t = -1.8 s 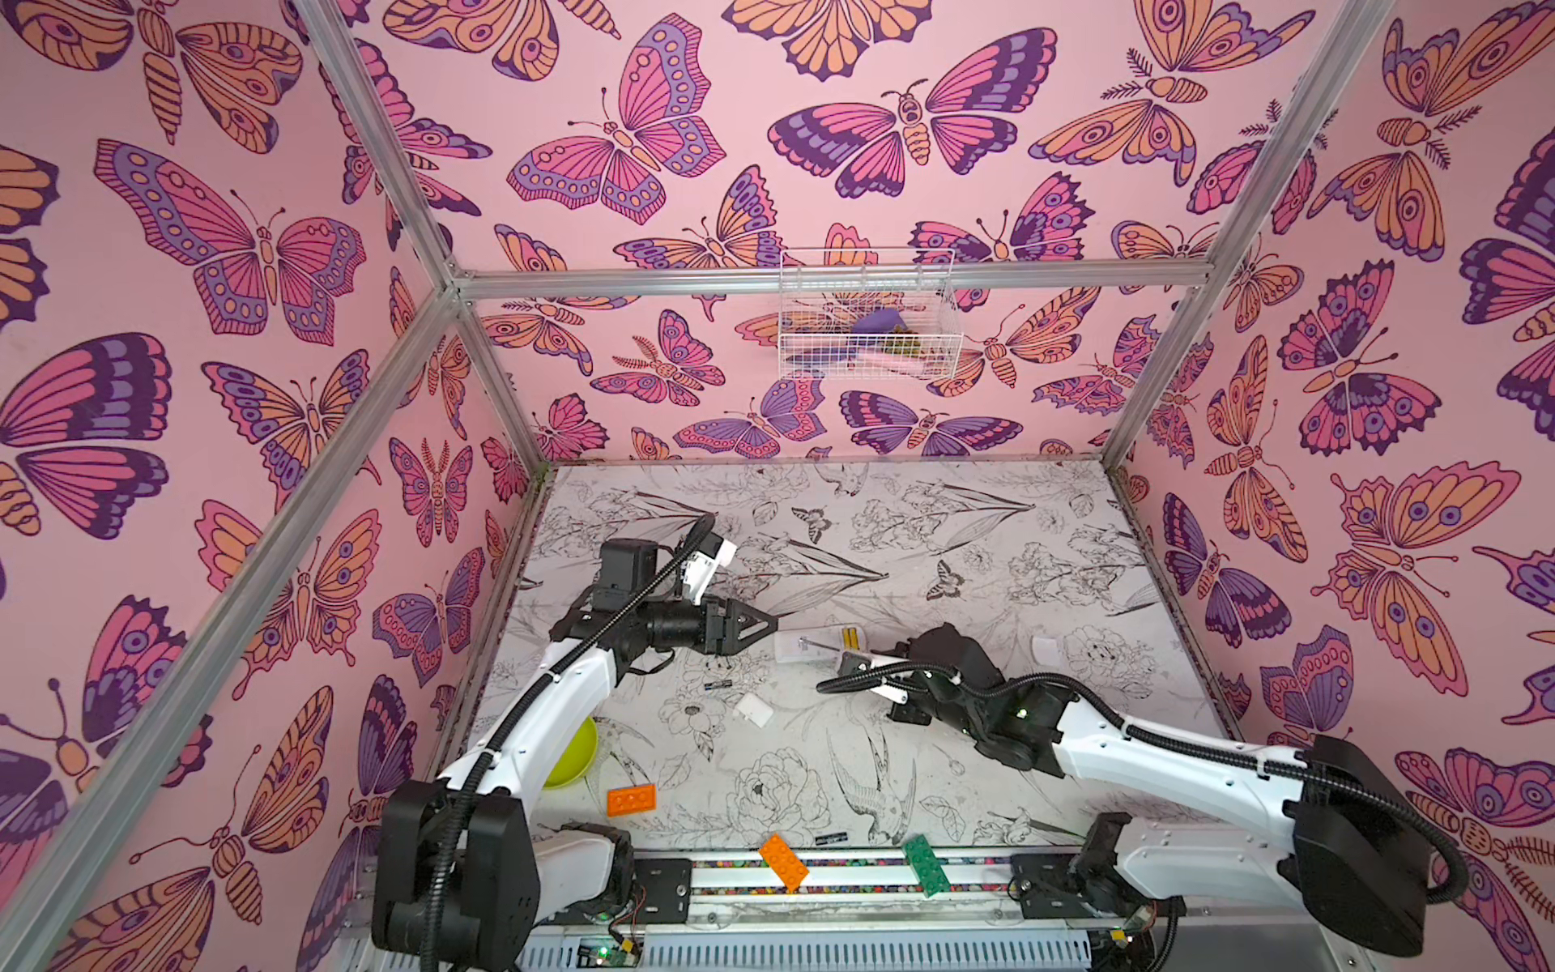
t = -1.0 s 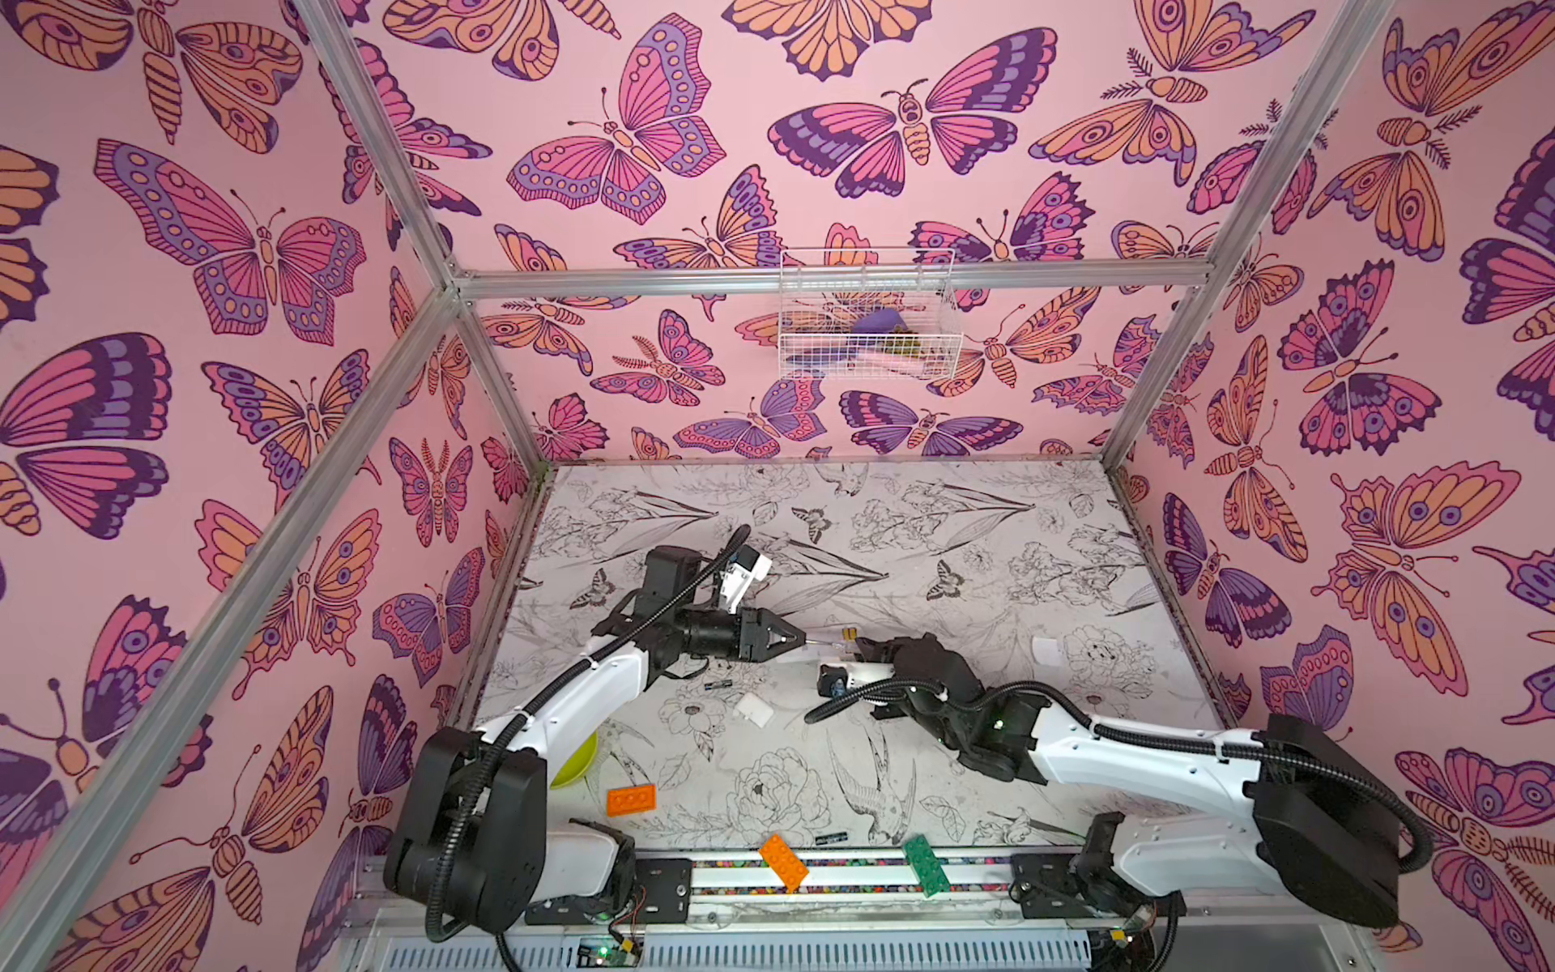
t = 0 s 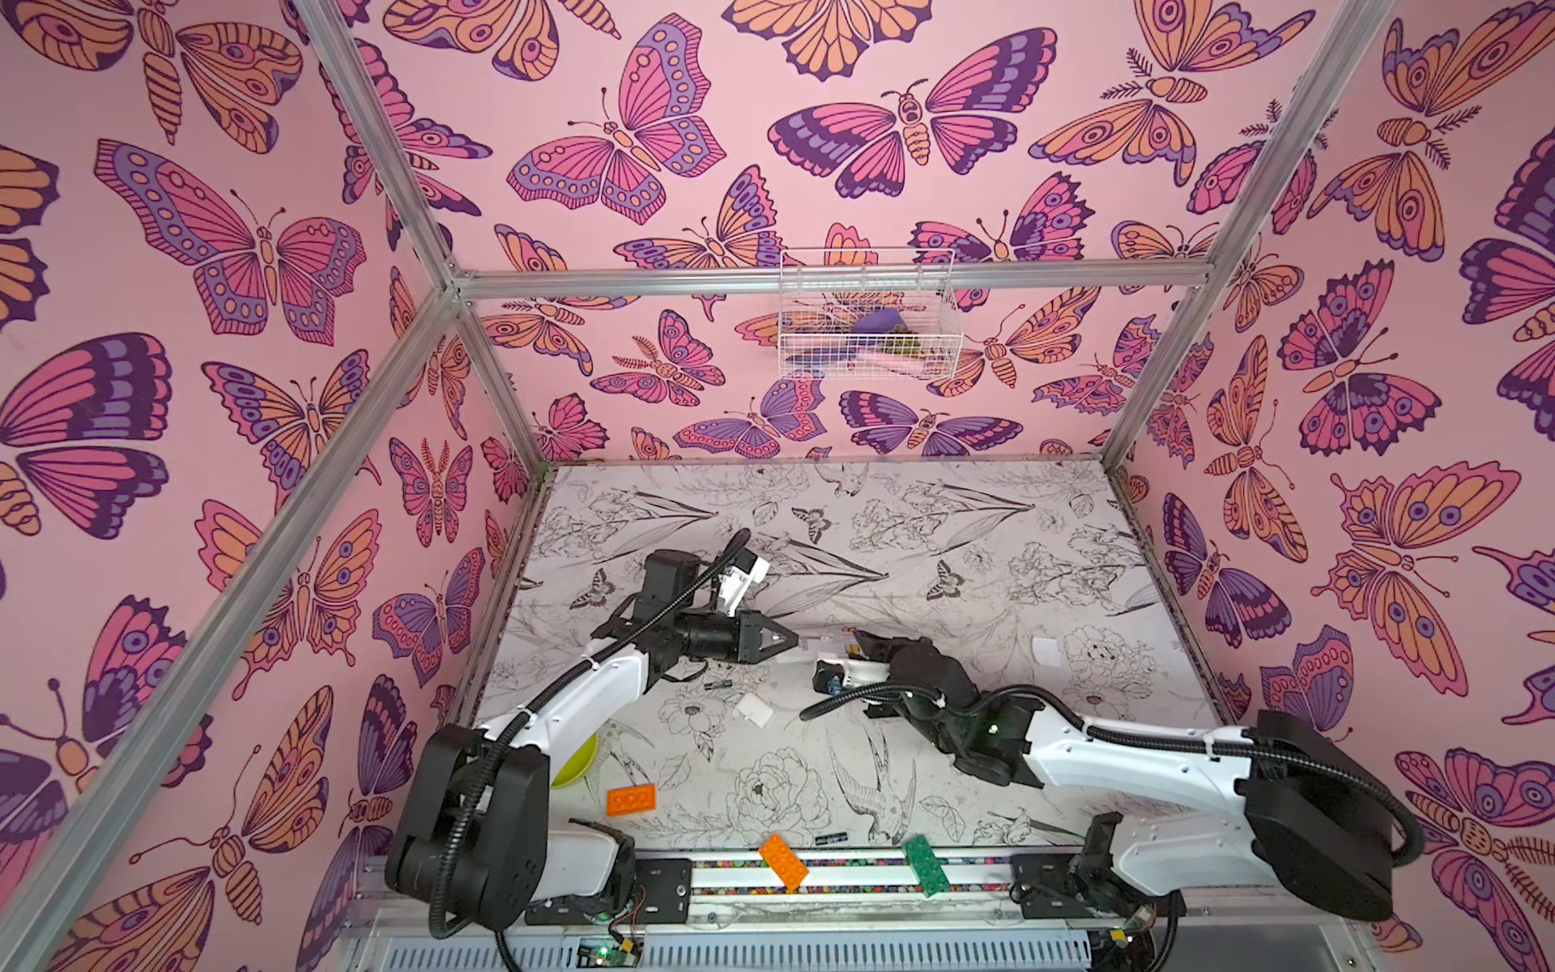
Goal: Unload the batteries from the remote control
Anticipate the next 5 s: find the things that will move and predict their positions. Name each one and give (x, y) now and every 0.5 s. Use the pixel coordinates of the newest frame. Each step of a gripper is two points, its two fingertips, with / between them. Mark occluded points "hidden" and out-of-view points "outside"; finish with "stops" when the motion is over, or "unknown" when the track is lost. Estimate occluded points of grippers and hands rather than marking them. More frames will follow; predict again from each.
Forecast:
clear-handled screwdriver: (836, 639) (787, 598) (782, 599) (777, 600) (779, 602) (783, 603) (785, 603) (785, 603) (785, 603) (826, 605) (904, 598)
robot's left gripper: (794, 639)/(796, 639) (747, 605)/(748, 605) (739, 606)/(740, 607) (730, 606)/(730, 607) (732, 609)/(733, 610) (741, 609)/(742, 610) (745, 604)/(746, 605) (744, 604)/(745, 605) (743, 607)/(744, 607) (720, 588)/(731, 600) (697, 546)/(727, 567)
robot's right gripper: (851, 653)/(857, 632) (865, 654)/(891, 619) (872, 626)/(902, 609) (853, 606)/(877, 595) (824, 584)/(833, 578) (802, 599)/(806, 591) (779, 614)/(780, 608) (775, 609)/(776, 606) (773, 604)/(773, 602) (827, 604)/(828, 602) (906, 600)/(911, 596)

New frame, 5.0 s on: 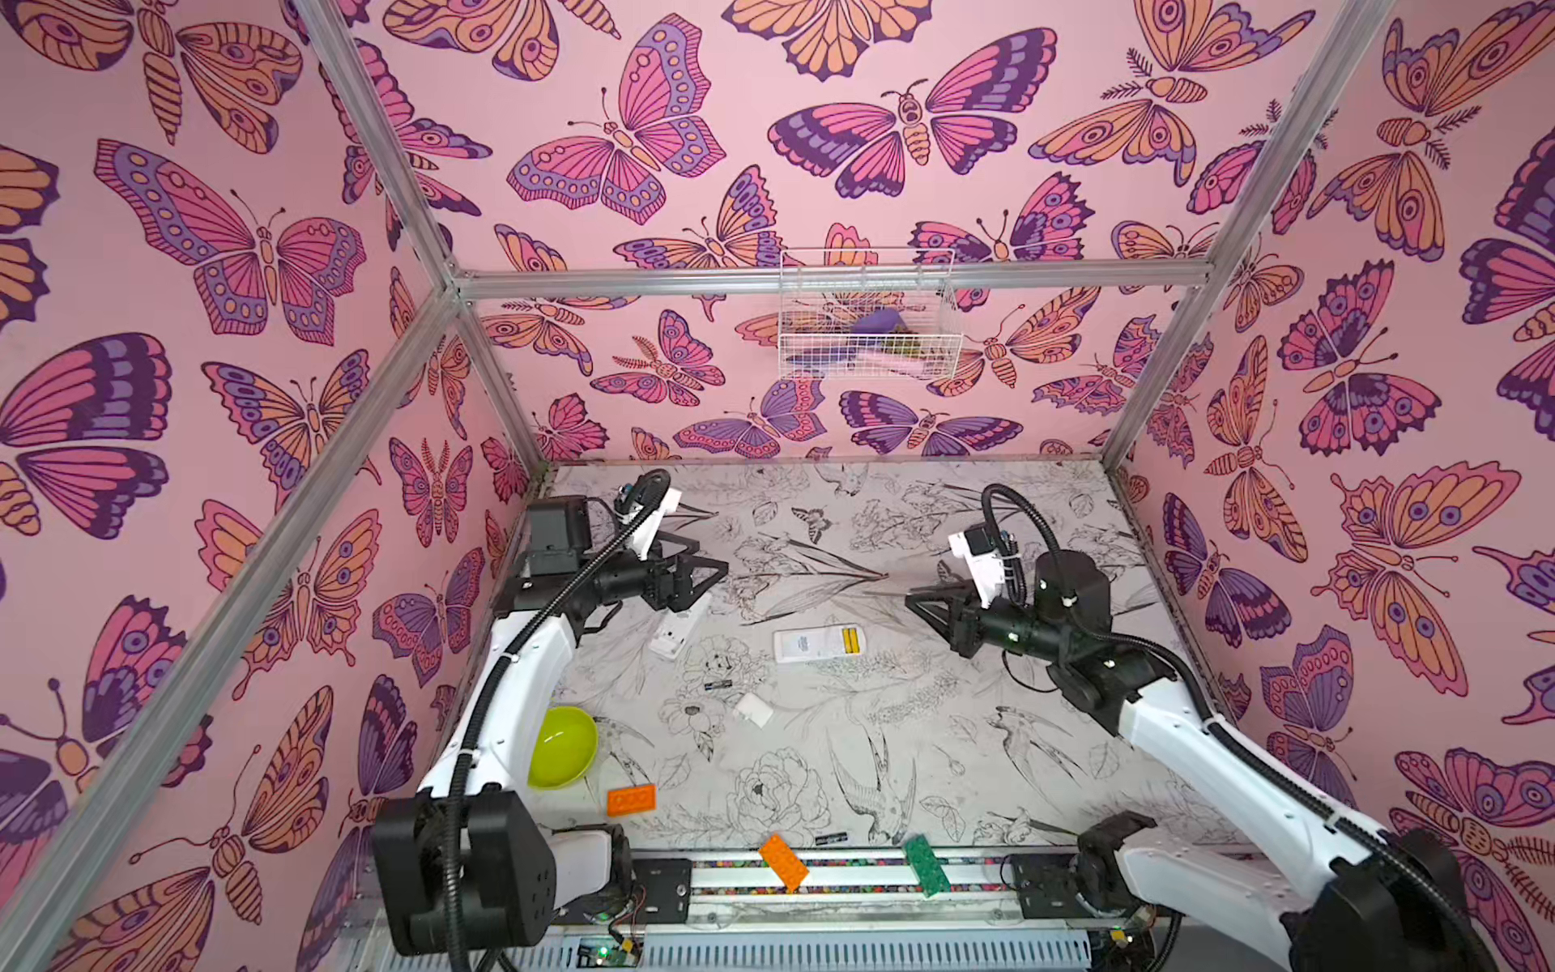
clear-handled screwdriver: (904, 598) (888, 594) (872, 590) (878, 623) (887, 629) (897, 641) (906, 656) (902, 664) (894, 659) stops
yellow battery: (848, 642) (848, 642) (848, 642) (846, 654) (844, 660) (844, 670) (845, 680) stops
robot's left gripper: (697, 546)/(727, 567) (759, 556)/(787, 595) (801, 595)/(814, 646) (822, 616)/(820, 671) (840, 626)/(826, 680) (846, 636)/(830, 684) (846, 660)/(831, 700) (854, 667)/(840, 702) stops
robot's right gripper: (906, 600)/(911, 596) (910, 623)/(916, 619) (873, 591)/(879, 588) (876, 623)/(881, 620) (890, 630)/(896, 627) (905, 654)/(910, 652) (912, 654)/(917, 652) (908, 664)/(912, 660) (896, 656)/(901, 653) stops

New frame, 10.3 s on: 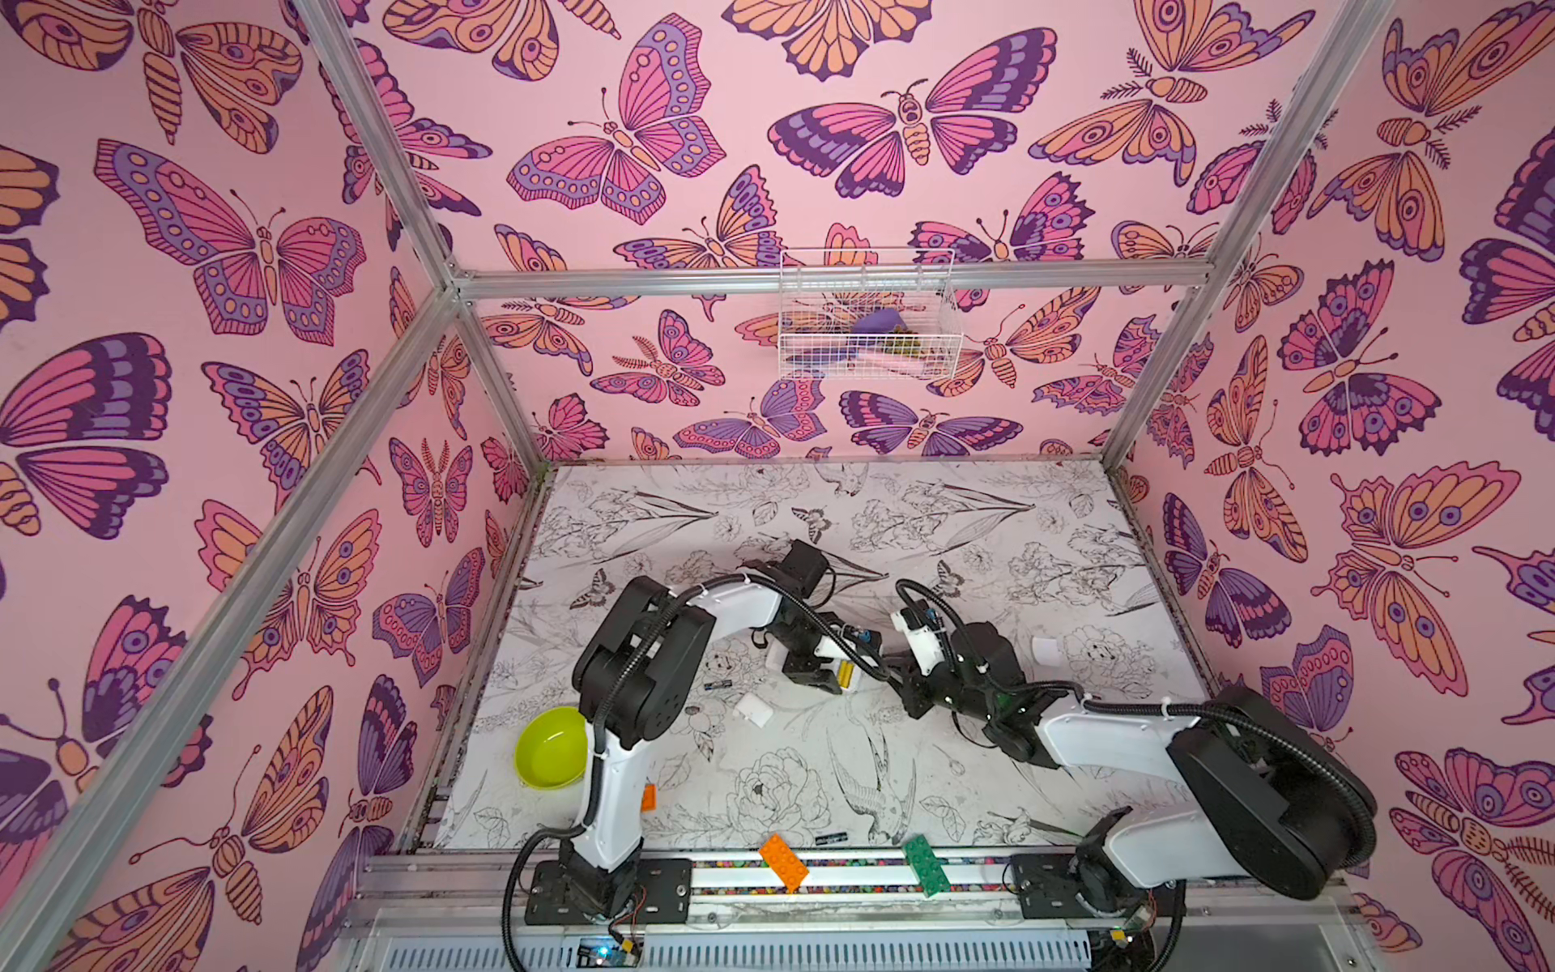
robot's right gripper: (875, 667)/(881, 663) (868, 653)/(872, 650) (871, 666)/(874, 664) (900, 636)/(905, 638) (896, 651)/(903, 656) stops

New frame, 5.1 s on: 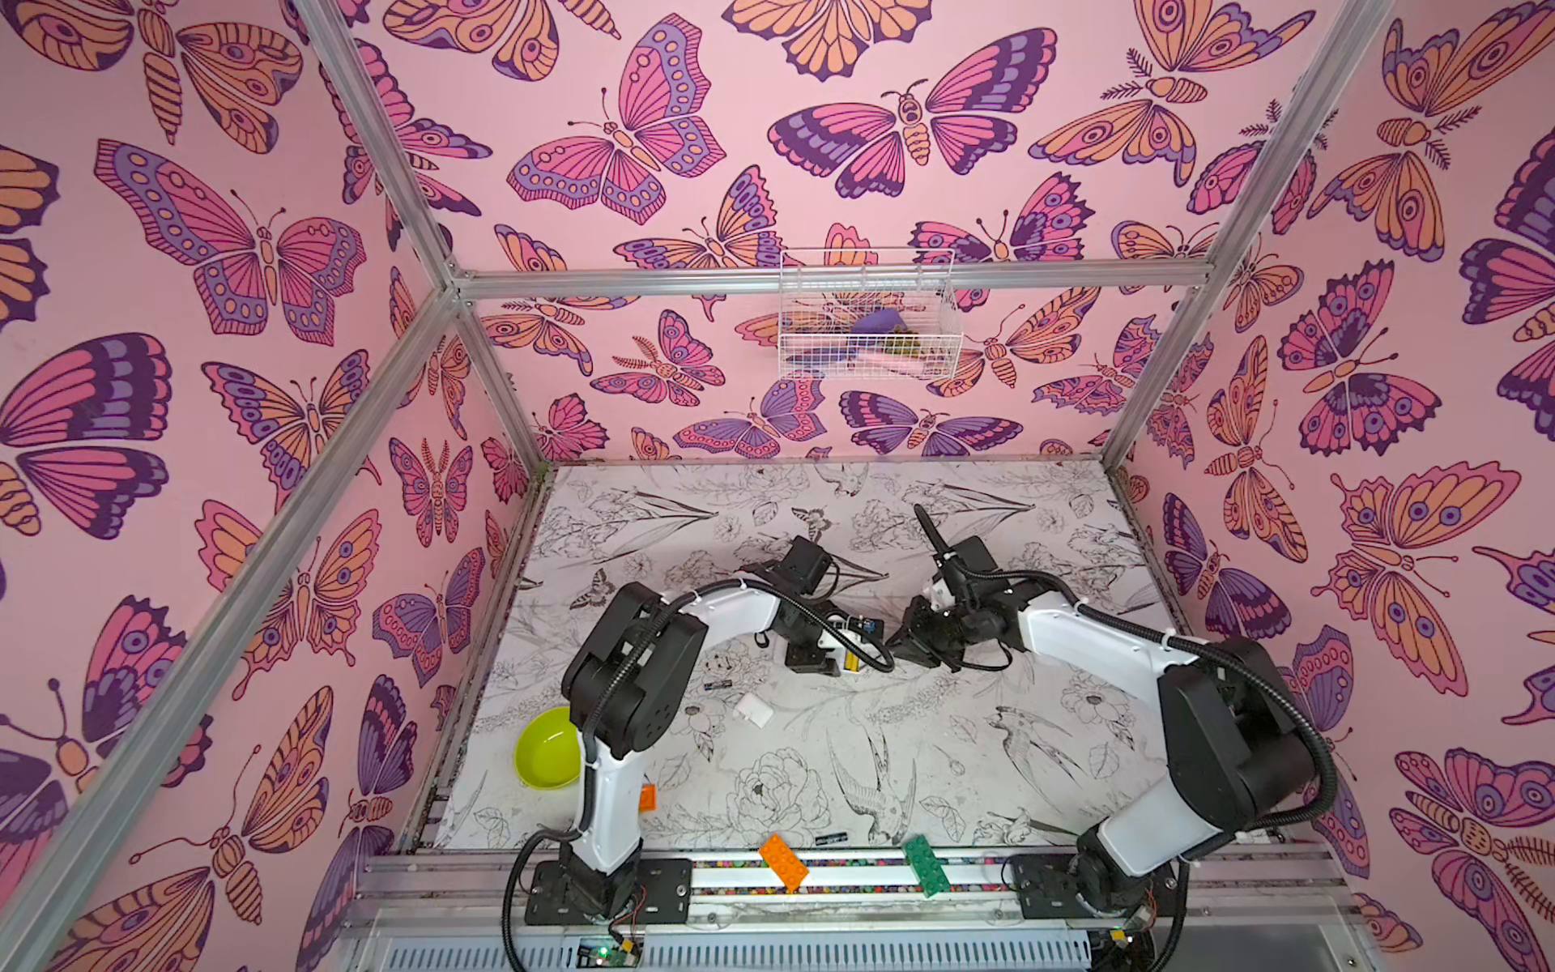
clear-handled screwdriver: (882, 644) (879, 643) (877, 640) (878, 639) (880, 637) (880, 636) (881, 634) (882, 632) (884, 632) (893, 631) (912, 631)
robot's left gripper: (840, 640)/(836, 673) (840, 641)/(836, 674) (841, 639)/(837, 675) (839, 636)/(835, 677) (844, 629)/(842, 663) (845, 629)/(843, 663) (843, 623)/(841, 663) (843, 623)/(842, 656) (848, 624)/(848, 640) stops
robot's right gripper: (886, 647)/(892, 652) (876, 645)/(882, 650) (874, 639)/(880, 644) (872, 633)/(878, 639) (874, 632)/(879, 638) (874, 632)/(879, 638) (874, 629)/(879, 634) (874, 626)/(879, 632) (875, 625)/(880, 630) (873, 623)/(878, 629) (914, 631)/(919, 637)

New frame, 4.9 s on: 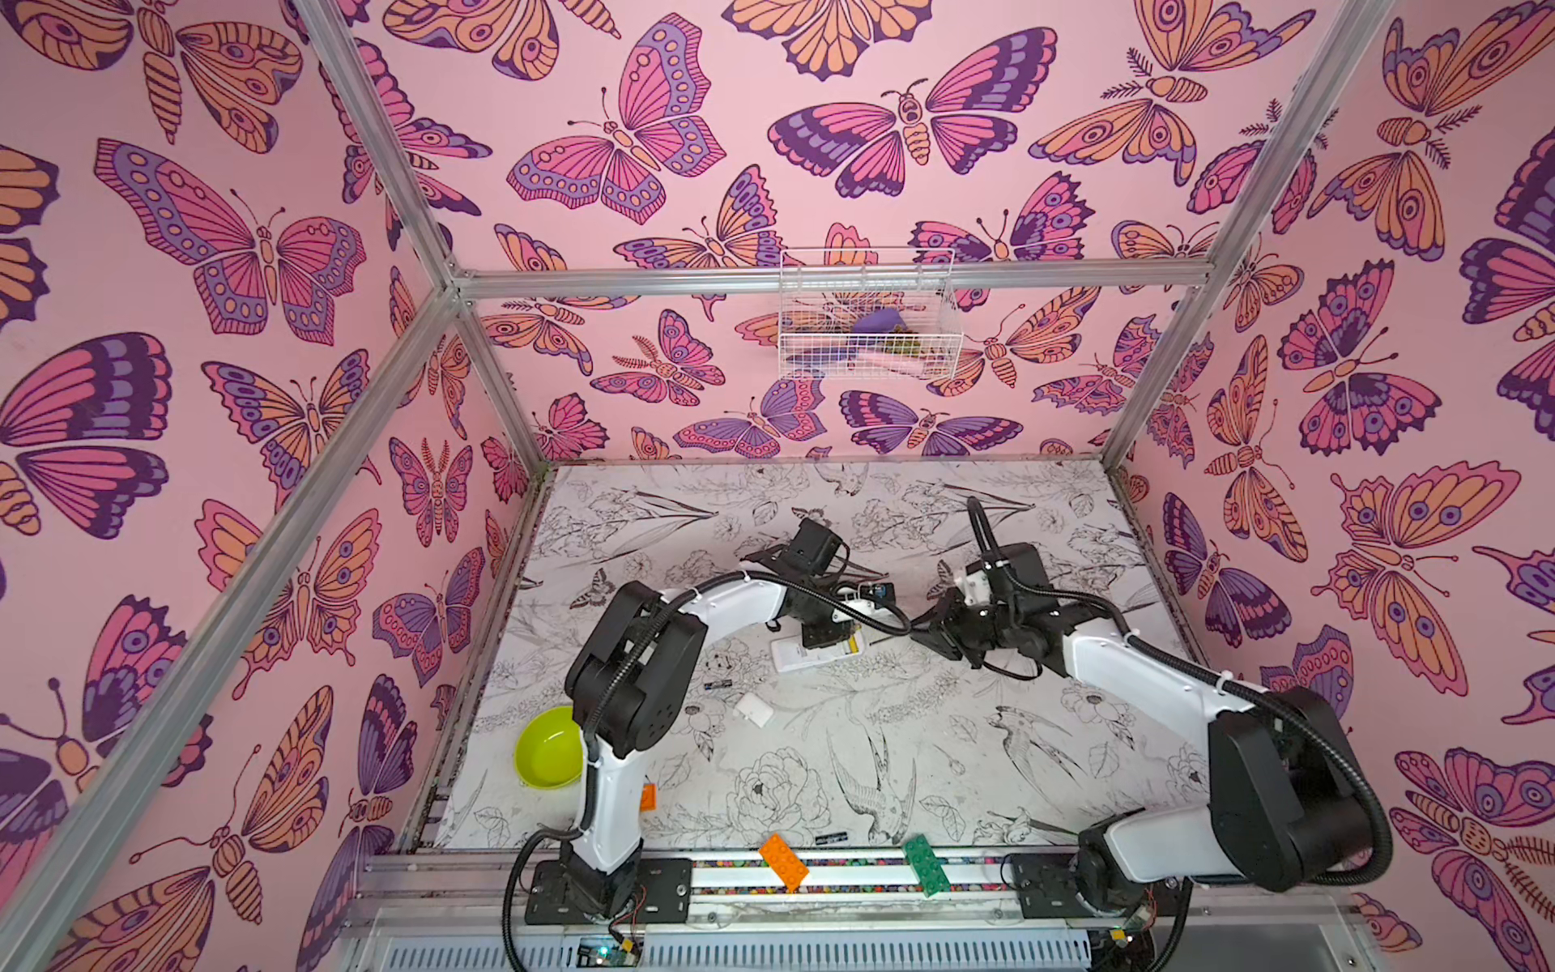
clear-handled screwdriver: (909, 629) (935, 642) (1008, 622) (1035, 613) (1004, 583) (983, 586) (965, 595) (944, 603) (891, 617) (848, 608) (828, 612)
yellow battery: (850, 644) (923, 651) (983, 664) stops
robot's left gripper: (851, 626)/(852, 632) (841, 598)/(844, 603) (791, 590)/(809, 613) (779, 586)/(810, 625) (739, 583)/(770, 631) (738, 584)/(766, 633) (751, 593)/(775, 644) (780, 618)/(799, 673) (787, 620)/(806, 675) (758, 613)/(773, 669) (780, 622)/(779, 678)
robot's right gripper: (906, 628)/(911, 634) (937, 641)/(942, 646) (991, 632)/(999, 637) (1044, 617)/(1053, 621) (1003, 578)/(1010, 583) (971, 583)/(978, 587) (955, 589)/(962, 593) (944, 603)/(951, 606) (892, 618)/(899, 621) (845, 604)/(851, 607) (825, 608)/(831, 610)

